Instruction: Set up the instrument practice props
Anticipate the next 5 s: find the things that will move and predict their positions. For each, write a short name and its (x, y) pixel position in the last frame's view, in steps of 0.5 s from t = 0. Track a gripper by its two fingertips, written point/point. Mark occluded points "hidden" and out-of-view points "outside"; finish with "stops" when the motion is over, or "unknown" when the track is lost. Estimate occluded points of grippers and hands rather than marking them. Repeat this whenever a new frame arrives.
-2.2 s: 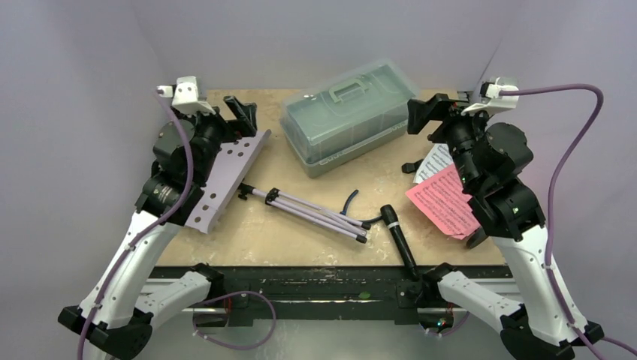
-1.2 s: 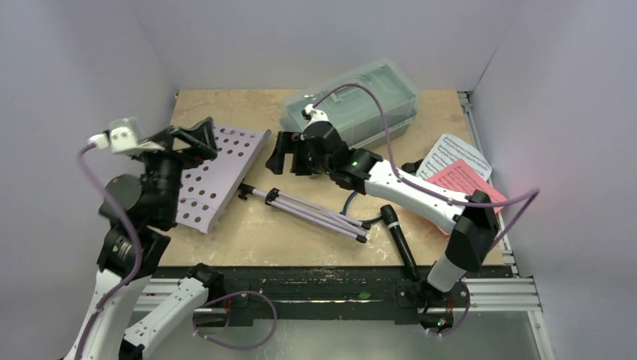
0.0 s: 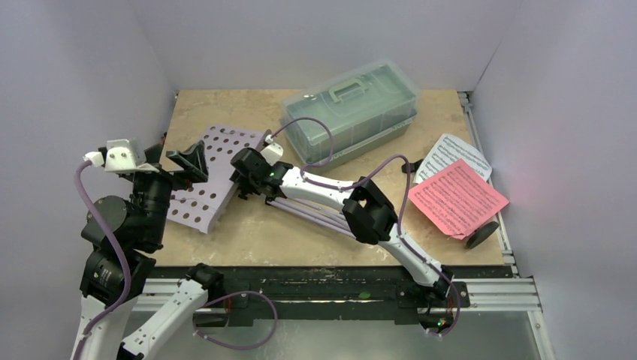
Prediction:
lilac perforated music stand: (251, 186) (251, 187) (245, 186) (203, 155) (168, 121) (161, 94) (186, 90) (202, 88) (192, 91) (200, 94) (221, 96)
robot's left gripper: (161, 143)/(201, 140) (159, 143)/(200, 141) (144, 138)/(187, 135) (110, 132)/(150, 128) (91, 129)/(126, 127) (100, 136)/(139, 130) (116, 146)/(156, 138) (173, 128)/(207, 122) (202, 126)/(206, 126) (197, 134)/(199, 134) (215, 143)/(216, 144)
robot's right gripper: (235, 176)/(248, 183) (232, 179)/(238, 183) (234, 182)/(240, 187) (219, 167)/(224, 172) (187, 107)/(190, 113) (207, 87)/(206, 92) (232, 84)/(229, 89) (235, 91)/(232, 95) (240, 103)/(238, 107) (257, 154)/(272, 140) (270, 173)/(287, 156)

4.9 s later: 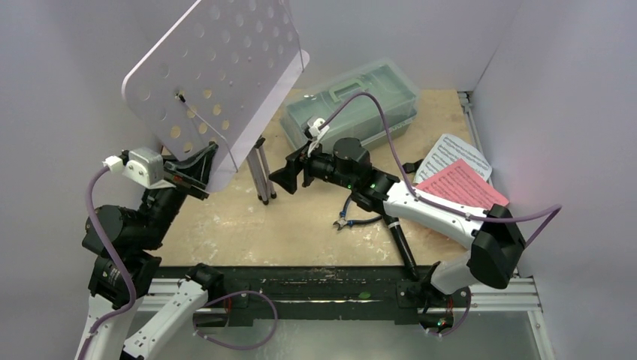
lilac perforated music stand: (221, 96) (222, 96) (221, 96) (218, 95) (213, 93) (223, 95) (222, 96) (222, 97) (221, 98) (230, 99) (236, 105)
robot's left gripper: (214, 141)/(215, 142) (216, 145)/(217, 145) (217, 145)/(218, 145) (215, 142)/(216, 143) (211, 139)/(212, 140) (217, 138)/(218, 139) (217, 139)/(218, 140) (217, 140)/(219, 141) (166, 146)/(203, 158) (148, 186)/(182, 180) (213, 156)/(246, 154)
robot's right gripper: (270, 175)/(286, 157) (257, 150)/(274, 134) (239, 133)/(254, 120) (236, 125)/(248, 116) (233, 125)/(257, 111) (245, 140)/(272, 121) (247, 167)/(271, 149) (245, 161)/(258, 151) (243, 163)/(255, 152) (244, 164)/(254, 151) (243, 172)/(249, 158)

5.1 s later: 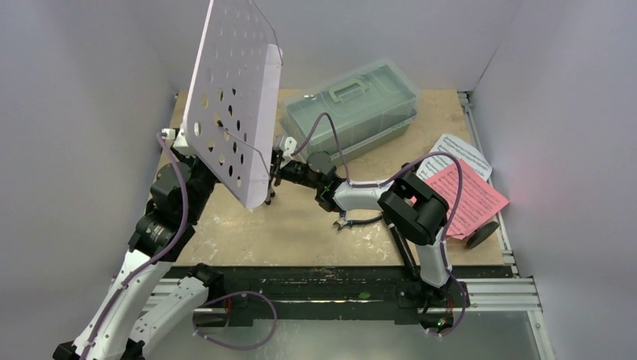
lilac perforated music stand: (238, 107) (237, 107) (238, 107) (226, 106) (217, 107) (214, 107) (217, 103) (226, 96) (229, 94) (224, 104) (214, 112)
robot's left gripper: (217, 147)/(248, 148) (228, 125)/(250, 128) (245, 118)/(253, 120) (238, 118)/(246, 120) (235, 118)/(243, 120) (235, 118)/(243, 120) (235, 115)/(242, 117) (238, 109)/(246, 110) (240, 98)/(248, 101) (236, 99)/(244, 101) (214, 84)/(223, 86)
robot's right gripper: (244, 173)/(250, 159) (243, 174)/(248, 160) (243, 173)/(248, 159) (250, 167)/(269, 152) (254, 173)/(267, 163) (246, 169)/(253, 164) (248, 169)/(251, 167) (250, 168)/(253, 166) (246, 167)/(249, 165) (246, 169)/(249, 167) (257, 191)/(260, 189)

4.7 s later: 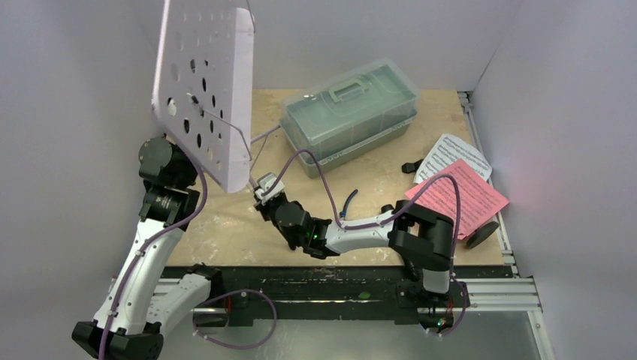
lilac perforated music stand: (220, 111) (208, 112) (203, 114) (211, 119) (224, 122) (221, 121) (233, 122) (244, 124) (240, 127) (237, 127) (226, 117)
translucent green toolbox: (349, 116) (349, 116) (349, 116) (349, 116) (350, 112) (357, 101) stops
robot's left gripper: (221, 89)/(230, 91) (213, 85)/(222, 87) (212, 92)/(221, 94) (223, 99)/(231, 101) (232, 97)/(240, 100) (229, 98)/(237, 101) (244, 104)/(251, 109) (256, 102)/(263, 107) (251, 108)/(258, 113) (248, 106)/(255, 111) (242, 100)/(258, 108)
robot's right gripper: (256, 189)/(259, 187) (256, 196)/(259, 193) (231, 208)/(250, 187) (280, 182)/(295, 174) (299, 169)/(311, 165) (289, 142)/(308, 136) (289, 157)/(307, 142) (272, 171)/(283, 149) (231, 168)/(240, 151) (227, 152)/(231, 149) (253, 145)/(262, 142)

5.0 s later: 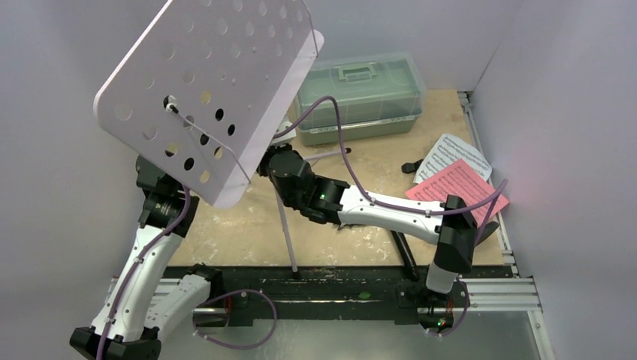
lilac perforated music stand: (225, 116) (249, 99) (247, 98) (250, 94) (259, 87) (258, 85) (251, 82) (251, 82) (253, 81) stops
robot's left gripper: (242, 99)/(258, 108) (222, 121)/(252, 127) (236, 169)/(260, 170) (264, 186)/(278, 183) (269, 175)/(280, 173) (270, 174)/(280, 172) (263, 175)/(276, 171) (256, 153)/(274, 152) (265, 137)/(280, 138) (277, 130)/(289, 135) (287, 126)/(292, 129)
robot's right gripper: (255, 144)/(264, 142) (268, 129)/(278, 129) (266, 125)/(276, 126) (270, 120)/(279, 120) (277, 113)/(285, 113) stops

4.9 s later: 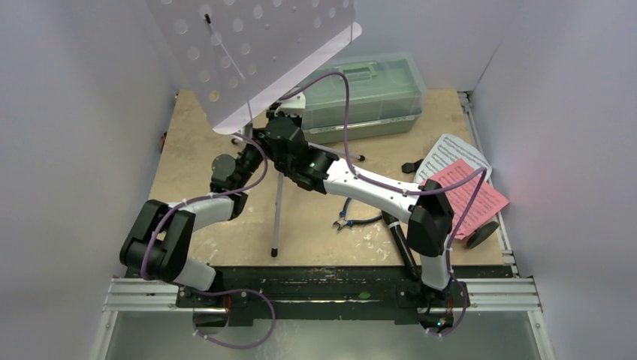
robot's right gripper: (276, 111)/(284, 111) (279, 123)/(311, 119) (290, 167)/(309, 142) (290, 160)/(299, 138) (293, 155)/(297, 144) (293, 150)/(295, 143) (292, 150)/(293, 149) (287, 144)/(288, 147) (307, 145)/(323, 144) (303, 168)/(319, 144) (291, 156)/(294, 141)

